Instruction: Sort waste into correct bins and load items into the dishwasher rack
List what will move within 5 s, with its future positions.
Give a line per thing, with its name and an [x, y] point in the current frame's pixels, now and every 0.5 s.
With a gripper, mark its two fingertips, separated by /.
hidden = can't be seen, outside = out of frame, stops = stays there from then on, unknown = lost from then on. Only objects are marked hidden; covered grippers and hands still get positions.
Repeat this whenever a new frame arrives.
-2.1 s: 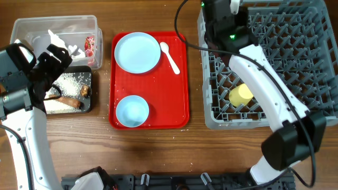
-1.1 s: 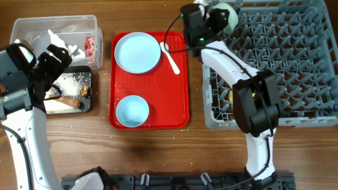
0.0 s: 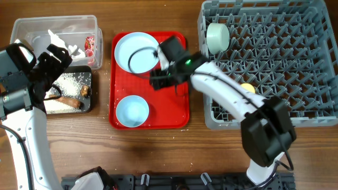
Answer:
light blue bowl: [132, 111] [132, 111] [133, 111] [143, 99] [198, 67] [239, 55] [235, 54] [228, 56] [219, 62] stops
robot's right gripper: [151, 84]/[165, 81] [148, 101]/[156, 100] [142, 98]/[151, 95] [150, 105]/[150, 105] [235, 45]/[235, 45] [248, 52]/[248, 52] [247, 51]/[247, 51] [231, 62]/[235, 59] [205, 67]/[226, 55] [179, 97]/[187, 92] [193, 99]/[203, 95]

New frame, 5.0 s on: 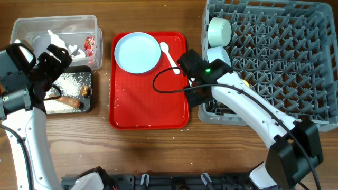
light blue plate: [137, 53] [137, 53] [137, 53] [137, 54] [137, 64] [152, 62] [206, 25] [252, 32] [249, 38] stops
robot's right gripper: [193, 99]/[203, 95] [192, 98]/[201, 95] [174, 80]/[193, 73] [156, 58]/[168, 59] [156, 64]/[159, 65] [160, 66]/[160, 66] [238, 17]/[238, 17] [279, 20]/[279, 20] [257, 30]/[284, 16] [174, 20]/[197, 10] [152, 51]/[171, 43]

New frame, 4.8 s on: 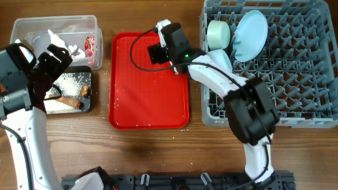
white plastic spoon: [170, 58] [170, 58] [168, 58] [161, 68] [147, 85] hidden hidden [147, 86] [146, 94] [161, 77] [240, 63]
robot's right gripper: [150, 49]/[169, 41] [160, 48]/[176, 42] [159, 48]/[168, 46] [158, 62]/[158, 62] [161, 62]/[173, 59] [136, 82]/[147, 66] [131, 86]/[141, 77] [135, 83]/[140, 80] [140, 87]/[140, 87] [159, 71]/[159, 71] [249, 52]/[250, 52]

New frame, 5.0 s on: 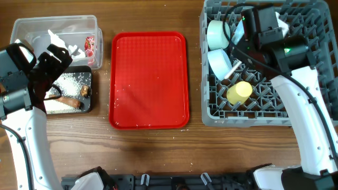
white plastic spoon: [240, 63] [241, 73] [241, 83] stops
robot's left gripper: [49, 72]/[67, 51] [49, 72]/[67, 51] [49, 72]/[67, 51] [49, 72]/[67, 51] [49, 72]/[67, 51] [49, 72]/[66, 51] [49, 72]/[67, 51] [49, 72]/[67, 51] [49, 78]/[69, 57] [78, 79]/[107, 77] [75, 98]/[104, 95]
robot's right gripper: [249, 52]/[250, 52] [262, 66]/[262, 67] [254, 60]/[266, 75] [234, 73]/[258, 83] [241, 88]/[270, 96] [241, 80]/[270, 81] [235, 99]/[264, 95] stops

